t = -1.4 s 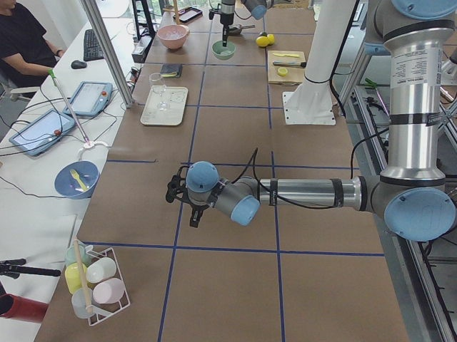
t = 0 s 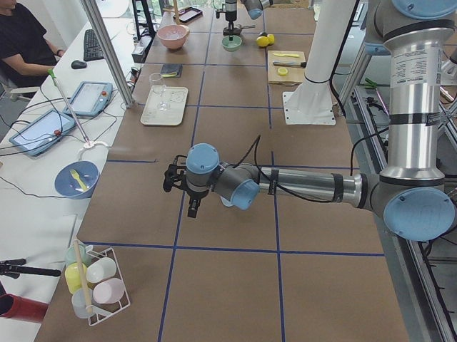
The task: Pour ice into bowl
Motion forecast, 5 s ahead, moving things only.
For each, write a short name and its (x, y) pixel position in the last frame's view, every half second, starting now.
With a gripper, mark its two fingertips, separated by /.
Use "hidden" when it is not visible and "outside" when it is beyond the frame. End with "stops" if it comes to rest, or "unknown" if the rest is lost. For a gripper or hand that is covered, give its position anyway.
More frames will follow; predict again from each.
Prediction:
robot's left gripper: (193, 211)/(199, 189) (193, 211)/(199, 189) (193, 211)/(199, 189) (193, 210)/(198, 188) (191, 212)/(196, 190) (188, 223)/(195, 201) (179, 237)/(188, 213) (181, 245)/(188, 218) (201, 250)/(208, 225) (201, 248)/(208, 224) (205, 253)/(211, 228)
robot's right gripper: (232, 41)/(232, 41) (232, 42)/(232, 42) (232, 42)/(232, 42) (231, 42)/(230, 40) (227, 32)/(227, 28) (222, 20)/(222, 15) (217, 7)/(216, 1) stops

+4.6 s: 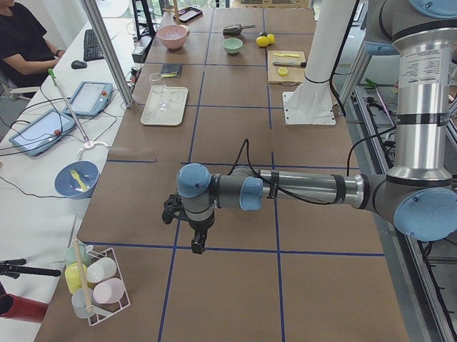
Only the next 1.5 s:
robot's left gripper: (202, 250)/(209, 225) (206, 254)/(212, 229) (213, 259)/(218, 233) (211, 258)/(217, 233)

